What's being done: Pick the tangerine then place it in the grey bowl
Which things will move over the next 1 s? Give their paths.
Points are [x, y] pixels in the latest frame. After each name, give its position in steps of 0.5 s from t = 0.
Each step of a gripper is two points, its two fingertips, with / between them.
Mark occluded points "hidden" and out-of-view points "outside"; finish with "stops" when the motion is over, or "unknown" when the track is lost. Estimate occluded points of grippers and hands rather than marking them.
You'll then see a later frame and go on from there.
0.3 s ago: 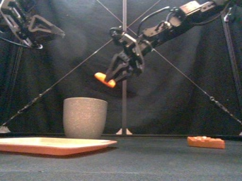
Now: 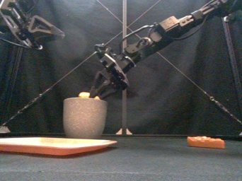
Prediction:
right gripper: [90, 99]/[96, 99] [84, 99]/[95, 101] [113, 70]/[118, 77]

